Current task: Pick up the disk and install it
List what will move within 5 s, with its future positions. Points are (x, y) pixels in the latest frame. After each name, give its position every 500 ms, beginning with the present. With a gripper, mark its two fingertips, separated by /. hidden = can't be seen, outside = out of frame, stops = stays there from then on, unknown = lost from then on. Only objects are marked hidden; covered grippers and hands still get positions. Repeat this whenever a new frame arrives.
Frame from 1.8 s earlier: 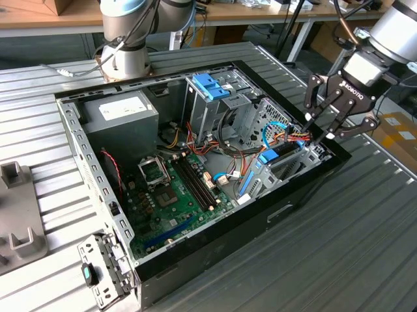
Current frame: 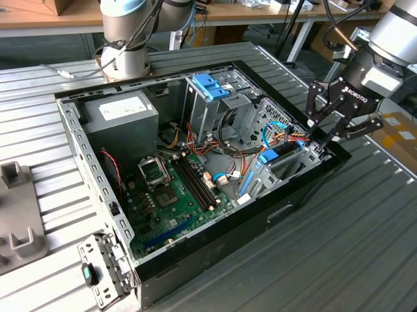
gripper: (308, 134)/(322, 142) (308, 134)/(322, 142) (309, 135)/(321, 142) (313, 137)/(316, 139) (313, 138)/(316, 139) (314, 136)/(317, 138) (312, 137)/(315, 139) (309, 137)/(312, 139) (308, 137)/(311, 139) stops

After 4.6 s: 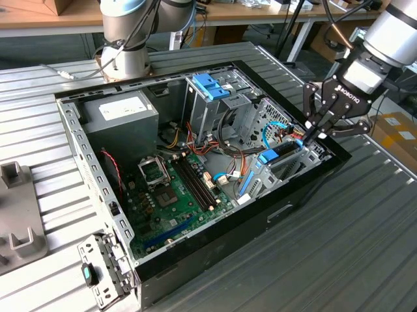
gripper: (307, 137)/(310, 139) (305, 137)/(308, 139) (304, 137)/(307, 139) (303, 137)/(306, 139) (300, 137)/(303, 140) (299, 138)/(301, 140) (297, 138)/(299, 141) (294, 138)/(297, 140) (292, 136)/(294, 139) (288, 135)/(291, 138) (288, 136)/(291, 139)

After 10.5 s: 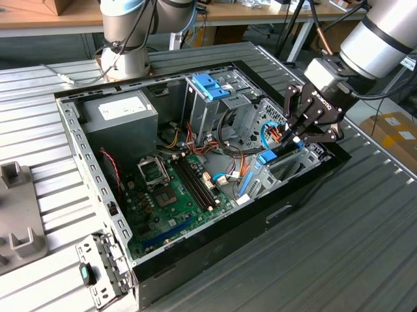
gripper: (283, 141)/(285, 143) (285, 138)/(287, 141) (285, 137)/(288, 140) (282, 138)/(284, 141) (278, 139)/(280, 142) (274, 140)/(276, 143) (274, 141)/(276, 144) (277, 141)/(279, 144) (287, 139)/(289, 141) stops

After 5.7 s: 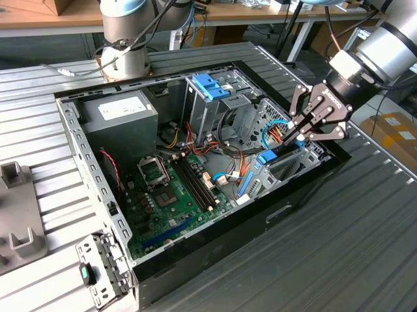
gripper: (285, 139)/(287, 142) (286, 140)/(288, 143) (285, 141)/(288, 143) (285, 142)/(287, 145) (285, 142)/(287, 145) (283, 141)/(288, 147) (283, 139)/(290, 147) (289, 131)/(294, 138) (292, 134)/(292, 134) (296, 137)/(296, 137) (300, 138)/(300, 138)

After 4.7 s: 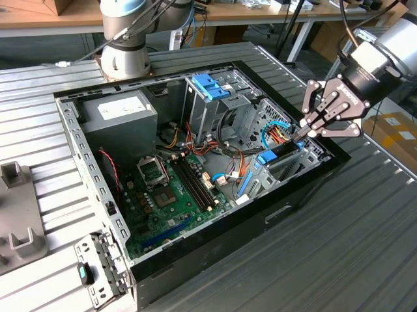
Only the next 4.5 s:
gripper: (298, 138)/(298, 139) (299, 137)/(300, 137) (295, 133)/(295, 133) (296, 133)/(296, 133) (298, 133)/(298, 134) (301, 133)/(301, 134) (302, 133)/(302, 134) (305, 128)/(305, 128) (308, 124)/(308, 124) (308, 124)/(308, 124)

